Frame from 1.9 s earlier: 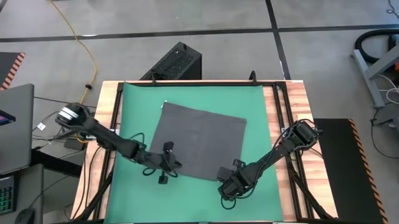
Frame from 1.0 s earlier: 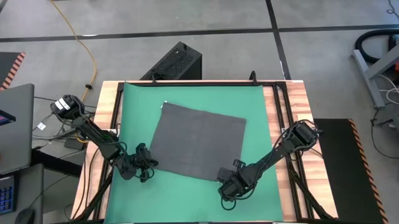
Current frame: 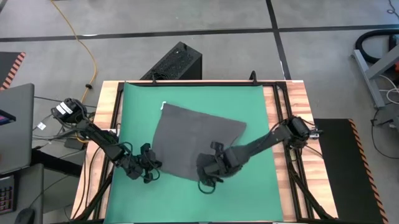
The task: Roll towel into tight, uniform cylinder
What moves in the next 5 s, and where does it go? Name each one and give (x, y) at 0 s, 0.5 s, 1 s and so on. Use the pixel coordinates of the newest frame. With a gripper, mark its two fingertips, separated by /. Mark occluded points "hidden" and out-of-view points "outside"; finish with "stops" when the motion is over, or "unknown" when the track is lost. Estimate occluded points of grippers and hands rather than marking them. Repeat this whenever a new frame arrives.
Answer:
gray towel: (194, 141) (189, 140) (191, 143) (191, 145) (193, 146) (196, 147) (197, 148) stops
robot's left gripper: (162, 164)/(162, 164) (163, 163)/(163, 163) (165, 167)/(165, 167) (185, 163)/(185, 163) (190, 162)/(190, 162) (192, 162)/(192, 162) (201, 166)/(201, 166) (199, 155)/(199, 155) (173, 161)/(173, 161) (178, 175)/(178, 175) (177, 177)/(177, 177)
robot's right gripper: (204, 163)/(204, 163) (179, 153)/(179, 153) (194, 166)/(194, 166) (200, 172)/(200, 172) (205, 178)/(205, 178) (200, 173)/(200, 173) (196, 175)/(196, 175) (197, 174)/(197, 174) (198, 173)/(198, 173) (197, 173)/(197, 173) (191, 173)/(191, 173)

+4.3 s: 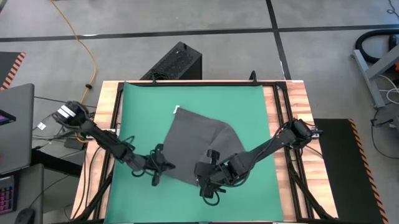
gray towel: (200, 149) (199, 149) (197, 150) (196, 149) (195, 149) (194, 149) (193, 149) (193, 150) (191, 150) stops
robot's left gripper: (176, 168)/(176, 168) (177, 177)/(177, 177) (178, 176)/(178, 176) (178, 175)/(178, 175) (178, 175)/(178, 175) (178, 175)/(178, 175) (172, 176)/(172, 176) (167, 166)/(167, 166) (169, 176)/(169, 176) (175, 184)/(175, 184) (177, 182)/(177, 182)
robot's right gripper: (198, 173)/(198, 173) (195, 174)/(195, 174) (186, 171)/(186, 171) (181, 176)/(181, 176) (172, 172)/(172, 172) (170, 166)/(170, 166) (170, 169)/(170, 169) (167, 170)/(167, 170) (167, 170)/(167, 170) stops

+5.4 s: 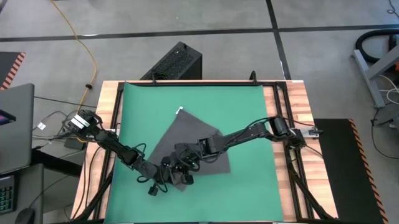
gray towel: (189, 151) (189, 151) (189, 150) (189, 150) (189, 150) (189, 150) (189, 150) (188, 150) (186, 150) (182, 149) (181, 149)
robot's left gripper: (176, 182)/(176, 182) (174, 182)/(174, 182) (164, 173)/(164, 173) (161, 168)/(161, 168) (161, 170)/(161, 170) (163, 168)/(163, 168) (164, 167)/(164, 167) (164, 167)/(164, 167) (164, 167)/(164, 167) (163, 168)/(163, 168) (167, 177)/(167, 177)
robot's right gripper: (170, 173)/(170, 173) (168, 176)/(168, 176) (169, 174)/(169, 174) (167, 175)/(166, 170) (183, 176)/(181, 166) (234, 166)/(233, 158) (222, 162)/(227, 158) (220, 164)/(224, 161) (216, 163)/(216, 163) (205, 143)/(205, 143) (201, 132)/(201, 132)

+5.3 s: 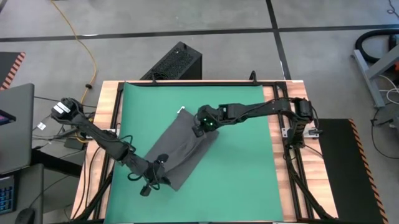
robot's left gripper: (171, 184)/(171, 184) (174, 178)/(174, 178) (173, 178)/(173, 178) (161, 174)/(161, 174) (158, 177)/(158, 177) (159, 175)/(156, 182) (161, 169)/(159, 178) (157, 171)/(157, 171) (151, 158)/(151, 158) (147, 164)/(147, 164) (145, 165)/(145, 165)
robot's right gripper: (200, 128)/(200, 128) (193, 129)/(193, 129) (193, 125)/(195, 124) (189, 120)/(193, 115) (193, 122)/(196, 116) (197, 130)/(199, 124) (198, 128)/(200, 122) (200, 134)/(202, 127) (201, 136)/(203, 130) (201, 140)/(202, 133) (202, 146)/(202, 140)

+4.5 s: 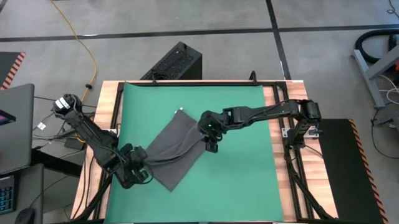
robot's left gripper: (147, 164)/(147, 164) (145, 165)/(145, 165) (144, 166)/(144, 166) (144, 166)/(144, 166) (131, 167)/(131, 167) (133, 164)/(133, 164) (129, 161)/(132, 162) (160, 169)/(160, 169) (168, 177)/(168, 177) (171, 173)/(171, 173) (169, 181)/(169, 181)
robot's right gripper: (201, 140)/(202, 133) (202, 146)/(202, 140) (203, 143)/(203, 139) (201, 143)/(202, 140) (202, 143)/(203, 140) (202, 143)/(203, 140) (202, 143)/(203, 140) (202, 143)/(203, 140) (202, 143)/(203, 140) (202, 145)/(203, 141) (202, 139)/(203, 135)

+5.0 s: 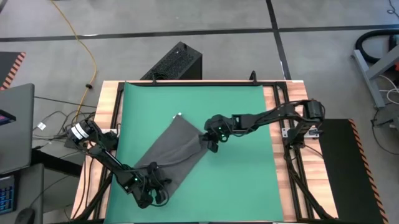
robot's right gripper: (202, 139)/(203, 135) (201, 150)/(202, 146) (199, 148)/(200, 144) (197, 149)/(197, 145) (197, 147)/(197, 147) (189, 131)/(190, 131) (189, 128)/(191, 126) (185, 112)/(188, 109) (191, 141)/(190, 139) (193, 143)/(193, 143) (187, 138)/(187, 138)

